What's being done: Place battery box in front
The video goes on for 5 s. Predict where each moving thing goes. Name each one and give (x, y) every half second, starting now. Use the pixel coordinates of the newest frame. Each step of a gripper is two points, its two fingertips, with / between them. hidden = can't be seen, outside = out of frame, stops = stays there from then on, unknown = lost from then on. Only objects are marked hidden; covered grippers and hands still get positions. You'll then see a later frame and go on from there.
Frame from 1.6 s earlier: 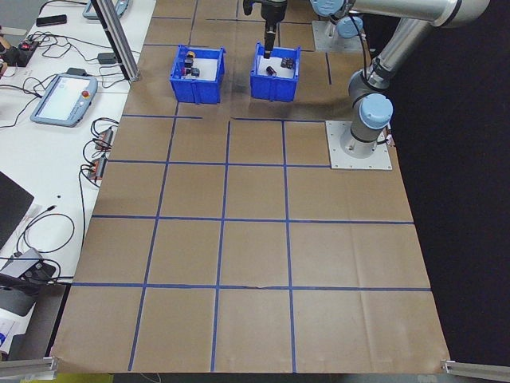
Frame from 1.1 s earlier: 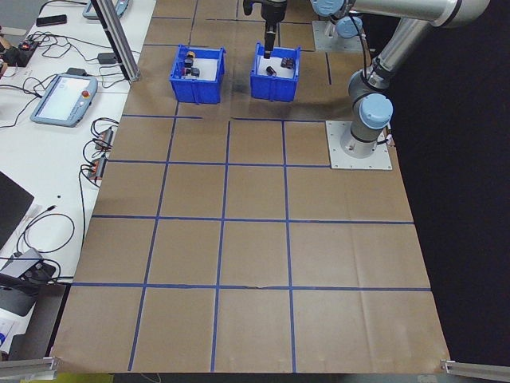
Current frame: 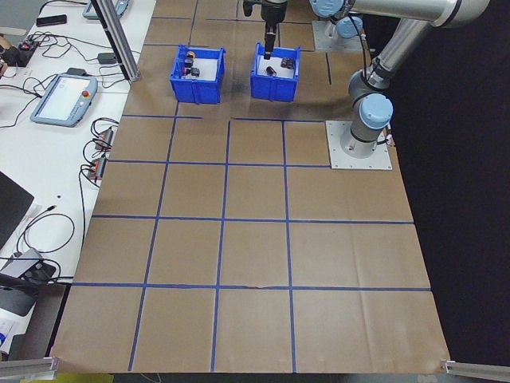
blue bin with yellow and red buttons: (198, 74) (198, 74) (198, 74) (198, 74) (198, 74) (198, 74) (198, 74) (197, 68) (196, 52) (196, 36) (202, 25)
blue bin with dark parts: (275, 73) (275, 73) (275, 73) (275, 73) (275, 73) (275, 73) (275, 73) (271, 73) (260, 75) (250, 78) (234, 76)
left gripper: outside outside (211, 8)/(228, 15) (205, 34)/(226, 39) (207, 53)/(228, 55) (210, 60)/(226, 61) (213, 65)/(223, 66) (215, 62)/(220, 62) (214, 47)/(218, 47) (212, 31)/(217, 31) outside
right gripper: (267, 45)/(267, 59) (274, 53)/(282, 67) (280, 61)/(298, 73) (290, 58)/(311, 64) (292, 63)/(314, 65) (293, 66)/(309, 67) (294, 69)/(303, 69) (290, 71)/(296, 71) (281, 73)/(286, 73) (272, 74)/(276, 74) (256, 73)/(260, 73)

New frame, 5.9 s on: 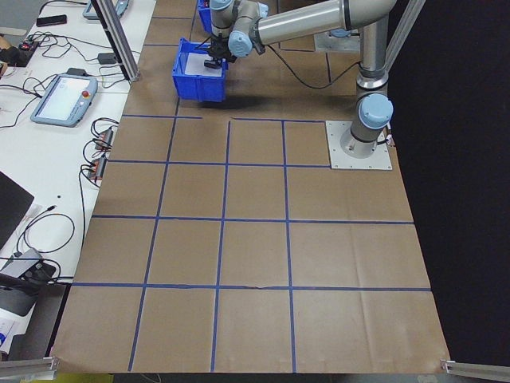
blue bin with yellow and red buttons: (219, 8) (230, 6) (237, 10) (243, 15) (250, 21) (256, 36) (263, 50) (267, 59) (269, 65) stops
left gripper: outside outside outside outside (268, 17)/(272, 17) (276, 31)/(280, 31) (283, 45)/(287, 45) (285, 52)/(291, 53) (284, 55)/(293, 58) (274, 42)/(286, 45) (260, 24)/(276, 28)
right gripper: (222, 68)/(226, 68) (216, 69)/(220, 69) (218, 59)/(227, 63) (222, 49)/(236, 56) (227, 39)/(244, 51) (242, 35)/(252, 48) (257, 32)/(260, 45) (263, 35)/(264, 48) (266, 41)/(266, 54) (268, 43)/(268, 57) (268, 44)/(268, 58)

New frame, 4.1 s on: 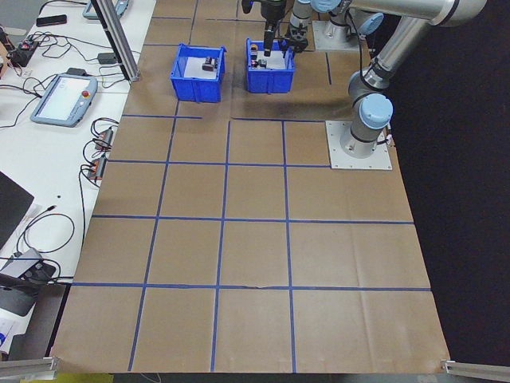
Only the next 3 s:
left gripper: (284, 56)/(294, 59) (270, 38)/(284, 41) (258, 21)/(275, 25) outside outside outside outside
right gripper: (267, 42)/(267, 56) (268, 43)/(268, 57) (269, 44)/(269, 58) (271, 46)/(271, 61) (272, 48)/(272, 63) (274, 51)/(274, 66) (275, 54)/(275, 69)

